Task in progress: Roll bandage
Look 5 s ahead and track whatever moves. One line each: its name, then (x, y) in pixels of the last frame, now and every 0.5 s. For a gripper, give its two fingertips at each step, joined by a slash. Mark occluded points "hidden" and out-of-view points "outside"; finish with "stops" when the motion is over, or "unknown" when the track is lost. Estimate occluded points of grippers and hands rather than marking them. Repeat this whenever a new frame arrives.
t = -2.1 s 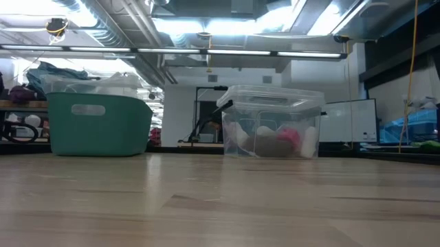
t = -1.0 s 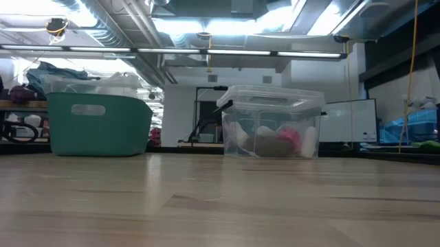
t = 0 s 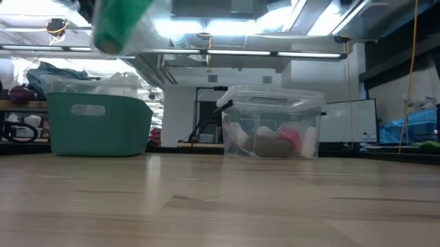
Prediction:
clear plastic zip bag: (132, 8) (173, 40) (193, 44) (196, 47) (194, 48) (194, 50) (221, 72) (249, 95) (221, 89) (217, 88) (215, 91)
green bandage roll: (120, 17) (158, 50) (180, 52) (182, 55) (180, 55) (179, 58) (212, 82) (246, 106) (220, 105) (215, 104) (213, 107)
robot's left gripper: outside (145, 14)/(145, 14) (164, 14)/(164, 14) (165, 12)/(165, 12) (162, 11)/(162, 11) (162, 13)/(162, 13) (163, 9)/(161, 6) outside (231, 16)/(229, 8) (233, 20)/(232, 17) (229, 24)/(229, 23)
robot's right gripper: outside outside outside/(251, 8) outside/(233, 13) outside/(232, 7) outside outside (237, 37)/(237, 37) (237, 32)/(237, 33) (237, 29)/(237, 29) (237, 28)/(237, 29)

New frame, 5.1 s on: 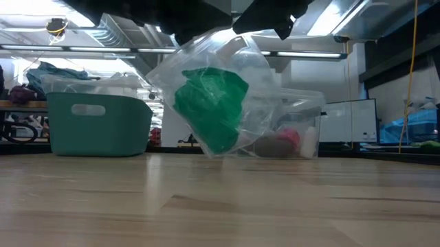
clear plastic zip bag: (214, 91) (211, 88) (201, 84) (204, 73) (208, 66) (210, 61) (199, 54) (195, 49) (195, 48) (185, 37) (139, 26)
green bandage roll: (212, 107) (207, 105) (195, 97) (192, 80) (199, 75) (205, 74) (195, 66) (191, 61) (191, 60) (181, 47) (138, 36)
robot's left gripper: (227, 26)/(227, 26) (199, 39)/(199, 39) (159, 40)/(159, 40) (157, 33)/(156, 32) (188, 1)/outside (208, 33)/(204, 23) (203, 16)/(203, 16) (194, 14)/(194, 14) (195, 10)/(195, 10) (186, 0)/(186, 0) (137, 0)/(137, 0)
robot's right gripper: (236, 28)/(236, 29) (237, 29)/(237, 29) (236, 27)/(236, 27) (237, 28)/(237, 28) (231, 18)/(231, 18) (222, 1)/(223, 1) outside outside outside outside outside

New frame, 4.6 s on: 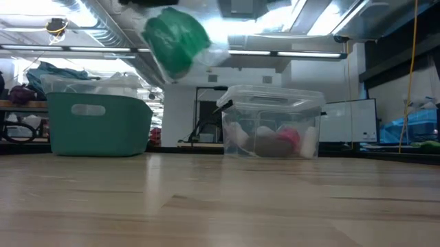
clear plastic zip bag: (179, 32) (129, 24) (96, 74) (97, 104) (105, 111) stops
green bandage roll: (175, 41) (129, 34) (94, 78) (96, 109) (103, 119) stops
robot's left gripper: outside (129, 2)/(129, 2) (101, 49)/(101, 49) (96, 102)/(96, 102) (110, 94)/(110, 96) (117, 69)/(120, 72) (112, 24)/(116, 18) (87, 9)/outside (110, 41)/(96, 29) (116, 50)/(105, 44) (116, 58)/(104, 52)
robot's right gripper: outside outside outside outside outside outside outside outside/(298, 14) (320, 32)/(314, 47) (316, 59)/(314, 68) (320, 93)/(320, 98)

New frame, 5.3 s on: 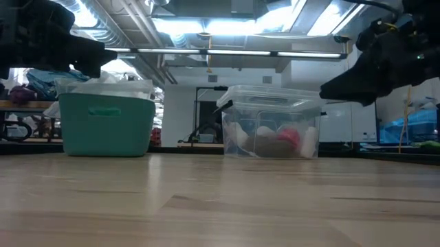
robot's right gripper: (320, 91)/(319, 97) (319, 79)/(317, 86) (315, 70)/(315, 78) (315, 48)/(313, 55) (335, 27)/(325, 38) (358, 34)/(345, 46) (373, 60)/(359, 70) (378, 80)/(365, 88) stops

